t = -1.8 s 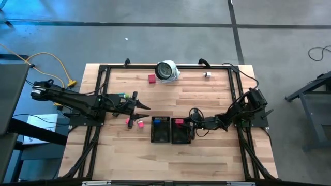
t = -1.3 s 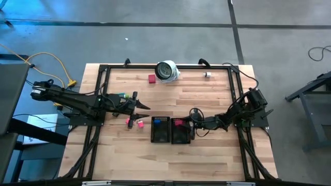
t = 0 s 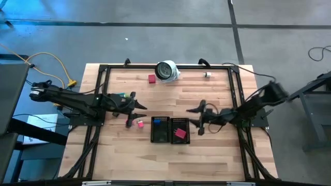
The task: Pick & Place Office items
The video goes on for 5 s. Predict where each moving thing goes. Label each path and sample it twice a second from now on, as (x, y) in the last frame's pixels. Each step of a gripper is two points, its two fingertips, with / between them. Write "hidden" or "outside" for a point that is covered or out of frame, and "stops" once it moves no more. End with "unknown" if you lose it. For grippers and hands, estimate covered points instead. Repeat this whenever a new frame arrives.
bright pink charger cube: (130, 122) (130, 122) (130, 122) (130, 122) hidden (137, 123) hidden (136, 122) stops
robot's left gripper: (147, 109)/(147, 115) (135, 112)/(135, 117) (129, 122)/(130, 127) (128, 116)/(128, 121) (127, 118)/(127, 124) (134, 117)/(134, 122) (138, 120)/(141, 124) (135, 116)/(139, 118) (134, 120)/(139, 121) (130, 119)/(135, 121) (131, 121)/(136, 123)
robot's right gripper: (186, 117)/(187, 111) (195, 114)/(196, 108) (197, 114)/(198, 108) (197, 113)/(198, 108) (197, 113)/(198, 108) (197, 114)/(198, 108) (197, 115)/(198, 109) (198, 120)/(198, 114) stops

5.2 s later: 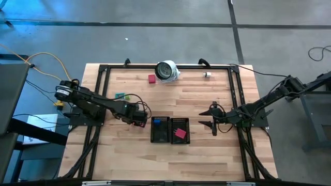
bright pink charger cube: (136, 122) (136, 122) (136, 122) hidden hidden (154, 116) (156, 113) (160, 110) (165, 108) (168, 106) (169, 106)
robot's left gripper: (131, 121)/(136, 123) (129, 122)/(134, 124) (130, 122)/(134, 124) (132, 119)/(136, 122) (137, 114)/(140, 117) (151, 115)/(152, 120) (157, 109)/(158, 115) (162, 106)/(162, 111) (166, 104)/(166, 109) (168, 102)/(168, 106) (169, 103)/(168, 107)
robot's right gripper: (198, 121)/(199, 115) (198, 121)/(199, 115) (198, 121)/(199, 115) (198, 121)/(199, 115) (198, 121)/(198, 115) (197, 119)/(198, 113) (194, 110)/(194, 106) (176, 110)/(177, 105) (168, 110)/(169, 105) stops

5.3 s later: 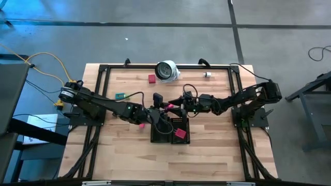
bright pink charger cube: (169, 106) (169, 106) (168, 107) (168, 108) (170, 107) (172, 105) (173, 103) (175, 104) (172, 105) (167, 105) (166, 106)
robot's left gripper: (169, 103)/(169, 108) (170, 103)/(169, 107) (170, 102)/(169, 107) (172, 103)/(172, 109) (170, 104)/(170, 111) (158, 108)/(159, 116) (161, 100)/(163, 108) (163, 103)/(162, 110) stops
robot's right gripper: (167, 109)/(168, 103) (167, 108)/(168, 104) (168, 108)/(168, 105) (167, 109)/(168, 106) (168, 109)/(168, 106) (169, 105)/(169, 101) (174, 106)/(175, 102) (177, 108)/(177, 103) (172, 108)/(173, 102) (168, 109)/(168, 104) (168, 110)/(168, 104)

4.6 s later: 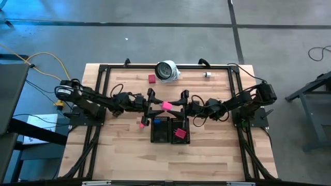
robot's right gripper: (168, 109)/(168, 104) (168, 110)/(168, 104) (167, 109)/(168, 104) (167, 109)/(167, 104) (168, 110)/(168, 105) (168, 111)/(167, 105) (168, 111)/(167, 105) (168, 112)/(167, 103) (170, 112)/(170, 102) (174, 113)/(174, 104) (172, 115)/(173, 106)

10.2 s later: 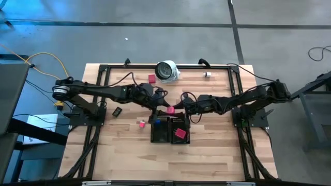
bright pink charger cube: (171, 110) (171, 109) (178, 110) (183, 113) (177, 120) (177, 121) (177, 122) (177, 123) (179, 125) stops
robot's left gripper: (171, 108)/(170, 114) (168, 103)/(167, 112) (158, 102)/(156, 110) (151, 105)/(150, 113) (151, 108)/(150, 116) (152, 109)/(151, 117) (156, 109)/(155, 117) (156, 109)/(155, 116) (156, 109)/(155, 116) (154, 108)/(154, 115) (152, 97)/(154, 103)
robot's right gripper: (170, 113)/(170, 109) (169, 113)/(169, 108) (177, 113)/(177, 108) (181, 116)/(182, 112) (177, 124)/(177, 120) (177, 125)/(178, 121) (176, 126)/(177, 122) (176, 125)/(176, 121) (176, 125)/(176, 121) (184, 112)/(184, 108) (183, 101)/(184, 97)

